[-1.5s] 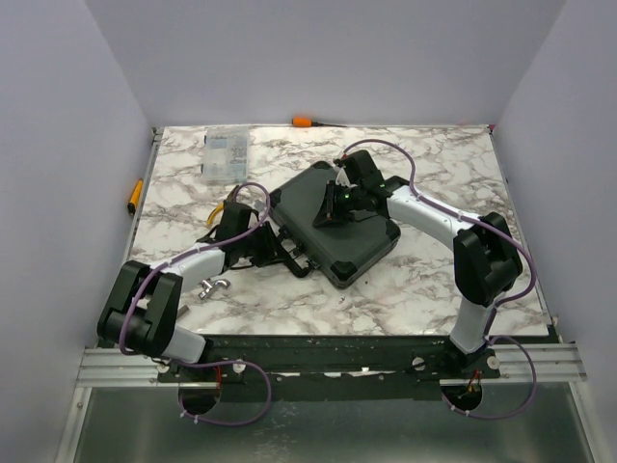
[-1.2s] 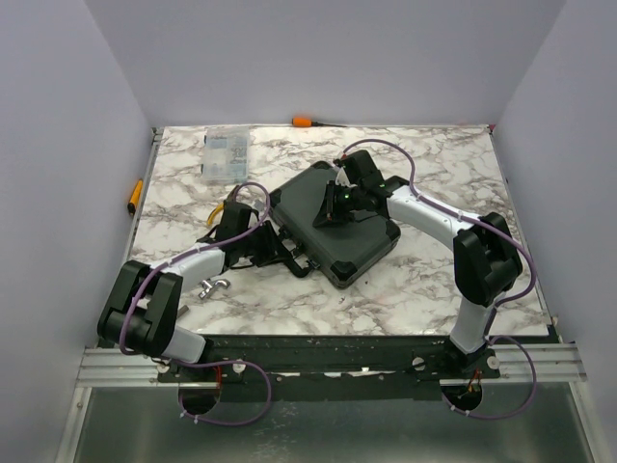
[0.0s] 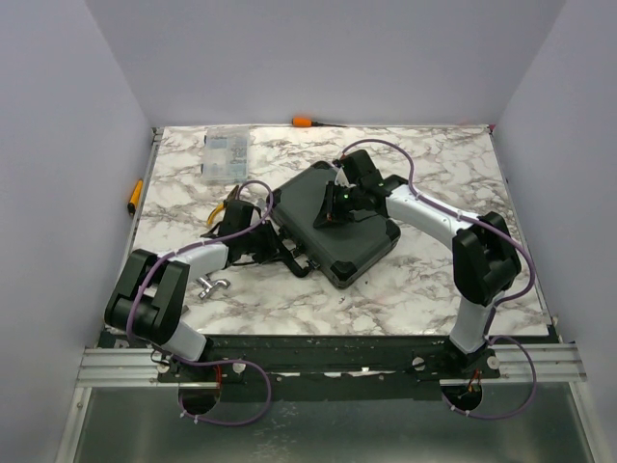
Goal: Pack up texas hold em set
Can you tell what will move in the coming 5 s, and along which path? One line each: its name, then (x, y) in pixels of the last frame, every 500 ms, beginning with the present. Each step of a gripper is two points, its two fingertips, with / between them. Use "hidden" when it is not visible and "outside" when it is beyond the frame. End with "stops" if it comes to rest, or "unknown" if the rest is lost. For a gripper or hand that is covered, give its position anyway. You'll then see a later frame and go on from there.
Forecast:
robot's left gripper: (289, 255)/(292, 254) (291, 251)/(291, 251) (293, 246)/(293, 246) (297, 244)/(297, 244) (298, 244)/(299, 243) (323, 227)/(327, 225) (316, 218)/(321, 215) (300, 232)/(304, 231) (308, 240)/(309, 240) (304, 242)/(306, 241) (304, 245)/(305, 245)

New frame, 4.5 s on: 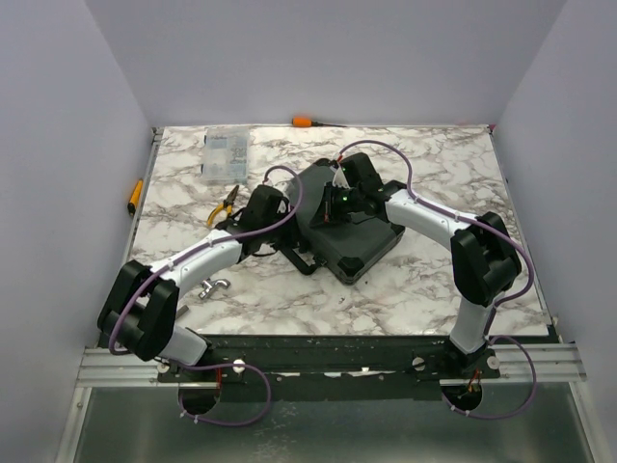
robot's left gripper: (304, 241)/(305, 241) (304, 245)/(305, 245) (302, 249)/(302, 249) (302, 250)/(302, 250) (303, 252)/(303, 252) (303, 253)/(303, 253) (298, 248)/(300, 248) (285, 235)/(291, 234) (246, 228)/(278, 227) (210, 243)/(244, 242) (194, 256)/(229, 254)
robot's right gripper: (313, 230)/(313, 230) (313, 230)/(313, 230) (312, 230)/(312, 230) (312, 230)/(312, 230) (312, 230)/(312, 230) (312, 230)/(312, 230) (312, 227)/(312, 227) (316, 228)/(323, 228) (316, 198)/(346, 196) (343, 190)/(374, 191) (372, 205)/(403, 213)

